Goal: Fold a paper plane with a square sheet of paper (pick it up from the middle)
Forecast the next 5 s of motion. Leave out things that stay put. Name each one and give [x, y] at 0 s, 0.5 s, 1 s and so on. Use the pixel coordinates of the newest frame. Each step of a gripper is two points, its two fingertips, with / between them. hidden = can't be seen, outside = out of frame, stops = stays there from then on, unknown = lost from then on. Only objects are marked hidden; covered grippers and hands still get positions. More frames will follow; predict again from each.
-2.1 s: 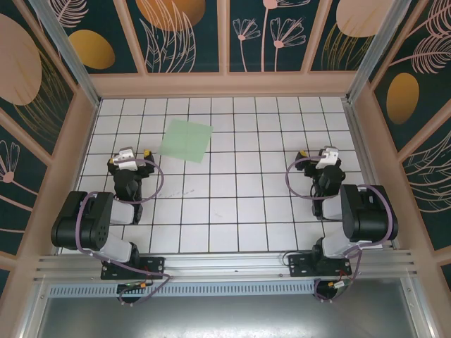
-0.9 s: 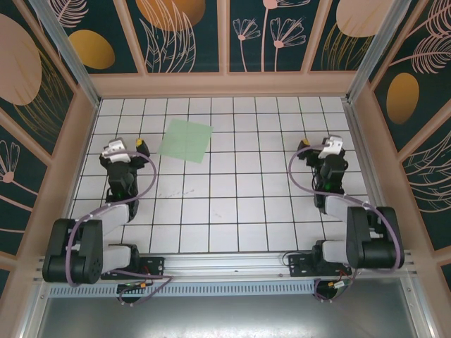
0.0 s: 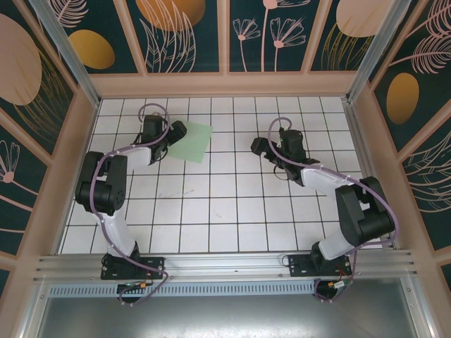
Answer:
green square paper: [185, 140] [185, 141] [206, 165] [206, 166] [206, 166] [230, 175] [237, 177] [236, 177] [232, 176] [225, 177] [217, 178]
robot's left gripper: [165, 138]/[181, 128] [171, 145]/[186, 135] [188, 167]/[200, 157] [173, 159]/[187, 147] [165, 162]/[182, 148] [164, 164]/[181, 150] [164, 165]/[181, 151] [165, 166]/[182, 152] [166, 166]/[183, 152] stops
robot's right gripper: [255, 144]/[274, 152] [249, 142]/[266, 150] [238, 151]/[249, 156] [208, 148]/[217, 149] [212, 152]/[221, 154] [244, 167]/[257, 171] [225, 174]/[245, 165] [230, 182]/[247, 172] [235, 178]/[246, 172] [230, 175]/[238, 173] [220, 174]/[237, 167]

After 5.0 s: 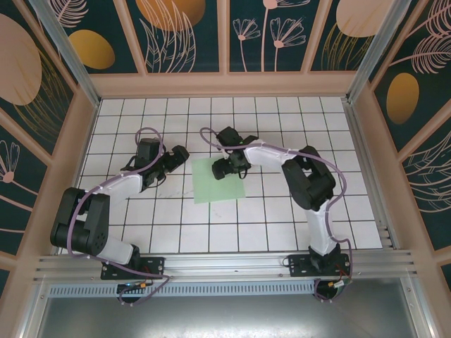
green square paper: [217, 178] [216, 177] [217, 177] [217, 175] [215, 172] [211, 170] [213, 170] [215, 171] [217, 173] [220, 176] [223, 179]
robot's left gripper: [169, 167]/[185, 154] [163, 166]/[180, 153] [160, 168]/[177, 155] [160, 171]/[177, 157] [174, 169]/[188, 157] [189, 168]/[196, 159] [200, 171]/[203, 166] [205, 166]/[205, 165] [214, 164]/[214, 164] [218, 169]/[218, 169] [217, 176]/[217, 176]
robot's right gripper: [220, 174]/[237, 167] [207, 167]/[227, 165] [208, 171]/[226, 169] [213, 169]/[221, 168] [211, 154]/[215, 156] [216, 161]/[220, 164] [219, 160]/[222, 163] [220, 162]/[225, 168] [235, 150]/[247, 159] [236, 164]/[248, 171] [228, 170]/[238, 175]

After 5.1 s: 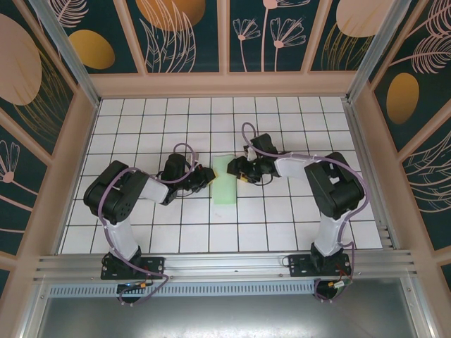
robot's left gripper: [217, 176]/[217, 175] [209, 168]/[216, 162] [189, 166]/[204, 155] [191, 167]/[206, 157] [194, 167]/[209, 158] [196, 167]/[210, 158] [196, 168]/[210, 159] [201, 168]/[212, 161] [212, 168]/[216, 166] [215, 171]/[218, 170] [217, 174]/[220, 172]

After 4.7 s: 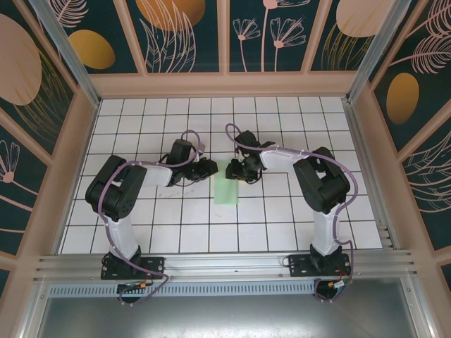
robot's right gripper: [231, 180]/[240, 181] [232, 180]/[240, 181] [231, 180]/[240, 181] [231, 180]/[240, 181] [231, 180]/[240, 181] [231, 180]/[240, 181] [235, 174]/[246, 176] [233, 167]/[233, 167] [228, 176]/[228, 176] [240, 180]/[241, 180] [231, 169]/[232, 169]

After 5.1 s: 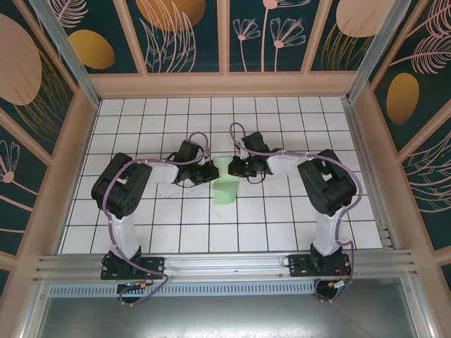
robot's right gripper: [230, 171]/[230, 171] [244, 168]/[245, 169] [229, 168]/[229, 168] [245, 160]/[245, 160] [229, 161]/[229, 161] [244, 155]/[245, 155] [227, 176]/[227, 176] [233, 185]/[233, 185] [235, 181]/[235, 181] [230, 191]/[230, 191] [236, 200]/[236, 200]

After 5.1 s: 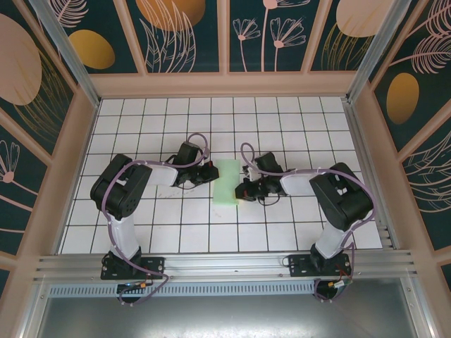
green square paper: [226, 182] [226, 182] [221, 182] [215, 182] [213, 182] stops
robot's left gripper: [217, 177]/[217, 177] [217, 177]/[217, 177] [213, 176]/[214, 176] [204, 171]/[205, 171] [218, 170]/[218, 170] [218, 174]/[219, 173] [218, 173]/[218, 173] [218, 173]/[218, 173] [219, 168]/[221, 167] [221, 173]/[222, 173] [223, 171]/[223, 171]
robot's right gripper: [234, 197]/[235, 197] [232, 196]/[232, 196] [243, 195]/[244, 195] [233, 181]/[233, 181] [223, 179]/[223, 179] [222, 179]/[222, 179] [221, 182]/[222, 182] [227, 199]/[228, 199] [224, 185]/[224, 185] stops

